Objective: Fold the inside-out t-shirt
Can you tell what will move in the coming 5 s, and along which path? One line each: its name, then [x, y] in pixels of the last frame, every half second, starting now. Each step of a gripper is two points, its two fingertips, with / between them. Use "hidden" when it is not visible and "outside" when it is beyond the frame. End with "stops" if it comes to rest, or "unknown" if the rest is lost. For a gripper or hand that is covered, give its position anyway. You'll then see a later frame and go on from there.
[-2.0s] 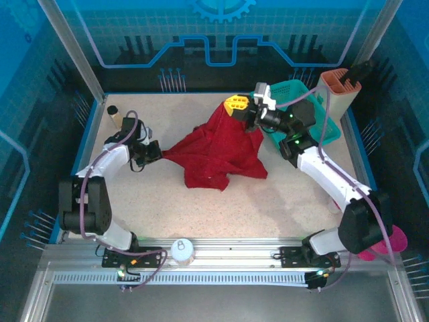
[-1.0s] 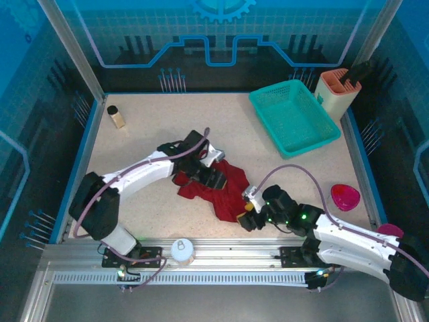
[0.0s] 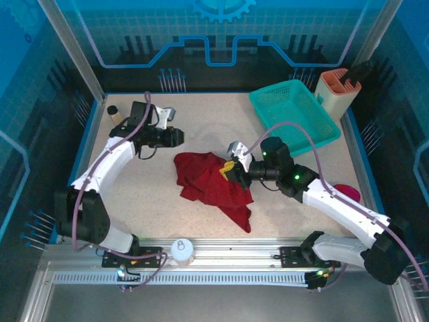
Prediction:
red t-shirt: [214, 184] [217, 200] [204, 174] [204, 173] [204, 174] [206, 174] [215, 172] [217, 177] [211, 180] [204, 184] [202, 186]
robot's left gripper: [180, 139]/[185, 139] [218, 178]/[228, 184] [200, 150]/[200, 150] [171, 174]/[177, 169] [195, 176]/[207, 175] [202, 178]/[202, 178] [175, 161]/[175, 161] [179, 180]/[189, 178] [187, 177]/[197, 178] [165, 156]/[165, 156] [172, 167]/[184, 164]
robot's right gripper: [222, 171]/[222, 170] [235, 216]/[235, 216] [233, 187]/[233, 187] [245, 183]/[247, 180] [233, 191]/[234, 180] [232, 181]/[232, 181] [253, 150]/[253, 149] [231, 185]/[234, 175] [209, 187]/[212, 180] [238, 159]/[238, 158] [226, 178]/[228, 169]

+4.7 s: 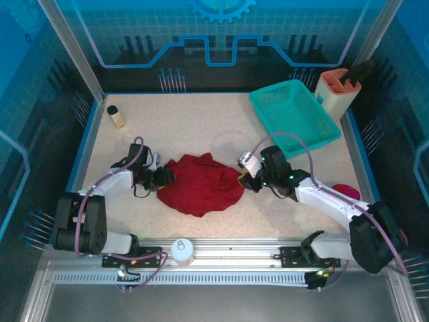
red t-shirt: [201, 185] [202, 187] [202, 186] [200, 182] [200, 184] [200, 186] [202, 189] [207, 194] [207, 180] [198, 110] [210, 110]
robot's left gripper: [167, 183]/[174, 179] [188, 167]/[200, 165] [193, 163]/[194, 163] [176, 189]/[176, 189] [175, 186]/[186, 183] [175, 185]/[175, 185] [171, 184]/[180, 179] [182, 195]/[194, 191] [183, 197]/[187, 195] [185, 114]/[186, 114] [171, 108]/[171, 108]
robot's right gripper: [240, 178]/[242, 174] [221, 175]/[222, 165] [227, 170]/[227, 169] [234, 188]/[235, 185] [219, 187]/[221, 178] [216, 188]/[216, 188] [215, 235]/[213, 232] [213, 195]/[225, 172] [205, 190]/[217, 184] [213, 116]/[213, 116] [247, 108]/[247, 108]

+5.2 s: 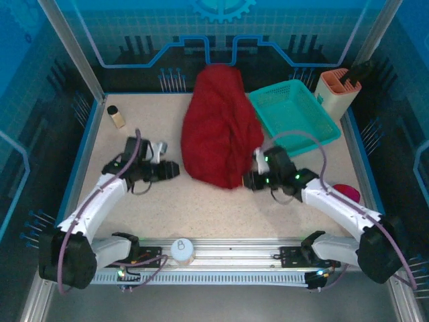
red t-shirt: [221, 129] [222, 140] [222, 139] [223, 139] [219, 146] [216, 149] [215, 152] [214, 155] [213, 158] stops
robot's left gripper: [174, 172]/[180, 170] [181, 186]/[195, 186] [187, 181]/[201, 182] [193, 169]/[193, 169] [187, 181]/[188, 181] [186, 185]/[186, 185] [186, 184]/[186, 184] [184, 175]/[185, 175] [180, 210]/[189, 209] [191, 202]/[204, 204] [189, 205]/[200, 208]
robot's right gripper: [244, 179]/[248, 179] [233, 187]/[246, 181] [233, 183]/[244, 179] [242, 168]/[243, 168] [226, 189]/[241, 182] [221, 194]/[234, 194] [231, 186]/[232, 186] [234, 149]/[235, 149] [248, 200]/[249, 199] [239, 198]/[248, 195] [248, 194]/[248, 194]

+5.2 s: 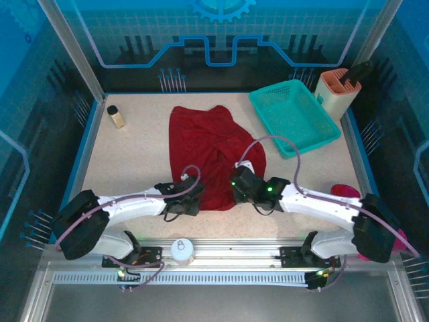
red t-shirt: [213, 159] [213, 159] [213, 159] [214, 158] [215, 158] [212, 154] [201, 135] [227, 154] [211, 119] [226, 104] [227, 95]
robot's left gripper: [187, 204]/[195, 206] [183, 200]/[197, 203] [183, 195]/[190, 196] [184, 194]/[184, 194] [190, 196]/[190, 196] [187, 194]/[187, 194] [159, 105]/[159, 105] [162, 101]/[162, 101] [170, 75]/[170, 74] [158, 72]/[158, 72] [149, 38]/[149, 38]
robot's right gripper: [240, 188]/[240, 188] [230, 183]/[230, 183] [233, 186]/[234, 186] [243, 191]/[243, 191] [236, 201]/[246, 197] [245, 194]/[245, 194] [243, 99]/[244, 99] [288, 91]/[288, 90] [244, 71]/[245, 71] [288, 60]/[289, 60] [289, 21]/[289, 21]

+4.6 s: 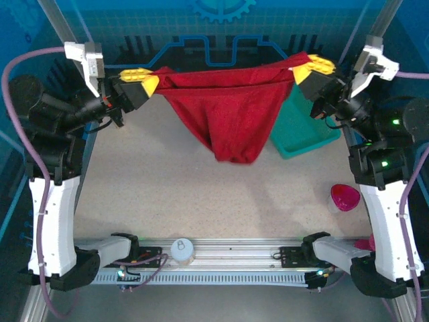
red t-shirt: [231, 103] [227, 93] [222, 82] [218, 112] [212, 113] [203, 77] [210, 126] [212, 140] [212, 143] [215, 162] [215, 166]
robot's left gripper: [155, 75]/[155, 75] [153, 39]/[153, 39] [147, 48]/[147, 48] [135, 65]/[135, 65] [142, 41]/[142, 41] [139, 31]/[140, 31] [175, 185]/[183, 185] [189, 172]/[202, 170] [201, 165]/[211, 163] [201, 202]/[212, 202] [193, 182]/[205, 179]
robot's right gripper: [295, 59]/[296, 59] [276, 28]/[276, 28] [279, 41]/[280, 41] [311, 61]/[311, 61] [273, 35]/[273, 35] [258, 17]/[258, 17] [244, 182]/[250, 179] [237, 177]/[249, 173] [223, 171]/[232, 169] [234, 201]/[244, 196] [222, 185]/[228, 181]

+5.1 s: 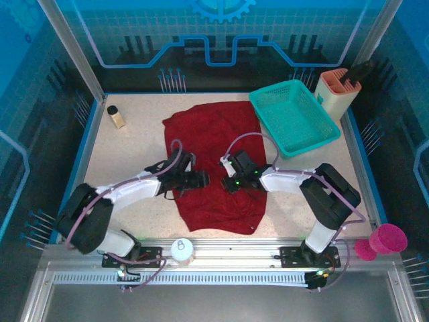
red t-shirt: [215, 166] [216, 167] [213, 170] [214, 172] [217, 175] stops
robot's left gripper: [194, 184]/[207, 181] [200, 183]/[200, 183] [196, 179]/[208, 186] [215, 171]/[215, 171] [215, 179]/[216, 179] [212, 176]/[212, 176] [211, 178]/[211, 178] [212, 180]/[212, 180] [209, 172]/[209, 172] [199, 176]/[202, 176] [200, 185]/[209, 188]
robot's right gripper: [225, 183]/[227, 182] [233, 164]/[234, 164] [224, 170]/[224, 169] [228, 167]/[228, 167] [233, 156]/[234, 156] [229, 184]/[233, 177] [215, 196]/[216, 185] [215, 183]/[217, 174] [215, 183]/[215, 183] [218, 186]/[219, 186] [234, 178]/[235, 177]

